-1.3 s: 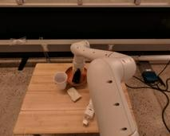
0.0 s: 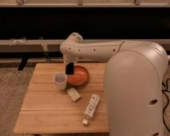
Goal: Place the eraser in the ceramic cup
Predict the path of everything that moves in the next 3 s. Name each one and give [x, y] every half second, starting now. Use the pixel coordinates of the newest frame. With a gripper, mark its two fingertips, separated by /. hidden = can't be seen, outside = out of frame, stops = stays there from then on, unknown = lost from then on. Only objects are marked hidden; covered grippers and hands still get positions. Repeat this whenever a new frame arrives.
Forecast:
black eraser: [70, 69] [64, 69] [61, 71] [61, 73] [61, 76] [60, 79] [60, 79]
robot's right gripper: [70, 63]/[71, 63] [64, 63]/[65, 63] [59, 66]/[63, 64] [54, 69]/[69, 65] [53, 70]/[69, 65] [53, 69]/[70, 64] [53, 66]/[71, 62]

